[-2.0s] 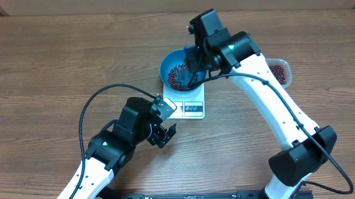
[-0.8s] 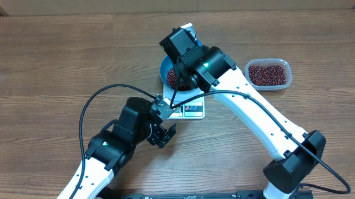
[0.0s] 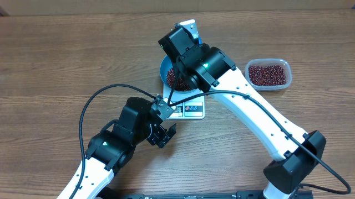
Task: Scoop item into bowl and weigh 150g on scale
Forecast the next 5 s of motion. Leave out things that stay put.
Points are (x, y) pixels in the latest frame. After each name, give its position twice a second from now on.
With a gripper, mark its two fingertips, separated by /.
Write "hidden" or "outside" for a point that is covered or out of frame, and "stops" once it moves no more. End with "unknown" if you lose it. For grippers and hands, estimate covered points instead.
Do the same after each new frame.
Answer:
blue plastic scoop: (192, 45) (246, 38) hidden hidden hidden hidden hidden hidden hidden (263, 77) (265, 77)
robot's right gripper: (192, 56)/(192, 56) (239, 47)/(239, 47) (281, 48)/(281, 48) (273, 61)/(273, 61) (270, 66)/(270, 66) (269, 69)/(269, 69) (267, 70)/(267, 70) (266, 70)/(267, 70) (265, 74)/(266, 74) (259, 75)/(259, 75) (257, 75)/(257, 75)

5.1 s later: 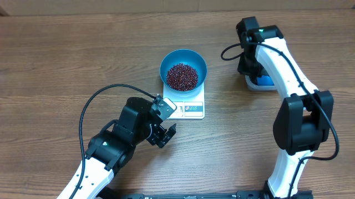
blue plastic scoop: (265, 77) (266, 76) (267, 75) (269, 75) (270, 75) (271, 74) (271, 74) (271, 74) (271, 73) (271, 69) (262, 61)
robot's right gripper: (257, 74)/(257, 74) (259, 72)/(259, 72) (260, 72)/(260, 72) (264, 72)/(264, 72) (269, 73)/(269, 73) (270, 75)/(270, 75) (273, 76)/(273, 76) (277, 77)/(277, 77) (273, 75)/(273, 75) (281, 74)/(281, 74) (279, 67)/(279, 67)

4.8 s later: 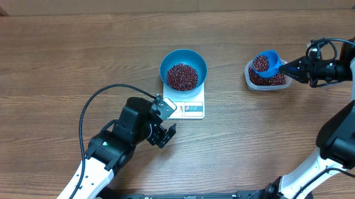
blue plastic scoop: (269, 64) (250, 56) (230, 49) (206, 50) (201, 57) (196, 65) (194, 64) (192, 62) (191, 61) (189, 62) (189, 62)
robot's right gripper: (280, 70)/(280, 70) (268, 65)/(268, 65) (241, 52)/(241, 52) (212, 56)/(212, 56) (203, 66)/(203, 66) (197, 73)/(198, 73) (199, 68)/(199, 68) stops

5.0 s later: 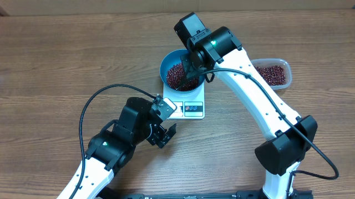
blue plastic scoop: (189, 62) hidden hidden hidden hidden hidden (269, 74) (267, 78) stops
robot's right gripper: (198, 67)/(198, 67) (195, 70)/(195, 70) (199, 70)/(199, 69) (209, 62)/(209, 62) (264, 51)/(265, 51) (271, 57)/(271, 57) (265, 74)/(265, 74) (263, 77)/(263, 77) (270, 77)/(270, 77) (263, 79)/(263, 79) (257, 80)/(257, 80)

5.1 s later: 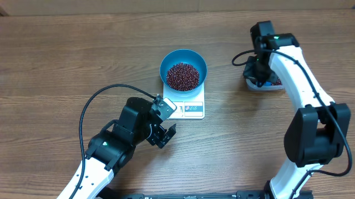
blue plastic scoop: (267, 77) (267, 76) (268, 74) (273, 73) (277, 72) (274, 71) (268, 67) (252, 57) (225, 51) (206, 57) (199, 57)
robot's right gripper: (257, 79)/(257, 79) (261, 78)/(261, 78) (269, 79)/(269, 79) (275, 78)/(275, 78) (280, 79)/(280, 79) (276, 78)/(276, 78) (278, 72)/(278, 72) (264, 68)/(264, 68) (232, 56)/(232, 56) (211, 64)/(211, 64) (205, 65)/(205, 65)

